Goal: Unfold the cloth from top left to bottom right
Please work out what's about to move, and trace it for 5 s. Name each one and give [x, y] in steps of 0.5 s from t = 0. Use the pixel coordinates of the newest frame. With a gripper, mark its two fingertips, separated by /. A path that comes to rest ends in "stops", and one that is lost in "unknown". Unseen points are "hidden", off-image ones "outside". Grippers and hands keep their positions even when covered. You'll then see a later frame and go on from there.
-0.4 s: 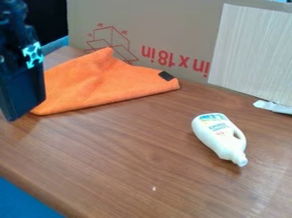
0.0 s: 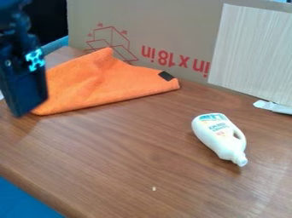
black robot gripper: [33, 107]/[12, 90] [43, 98]/[25, 81] [54, 88]/[37, 72] [52, 68]/[37, 56] [52, 57]/[38, 48] [57, 55]/[41, 46] [63, 51]/[47, 41] [67, 48]/[51, 39] [70, 51]/[53, 41] [73, 53]/[55, 42] [77, 57]/[58, 45]

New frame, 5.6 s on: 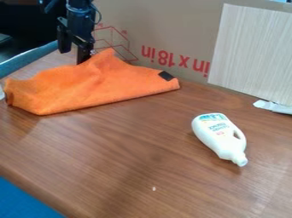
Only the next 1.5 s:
black robot gripper: [83, 65]/[65, 52] [87, 72]/[70, 60] [86, 73]/[72, 64] [81, 72]/[75, 68]

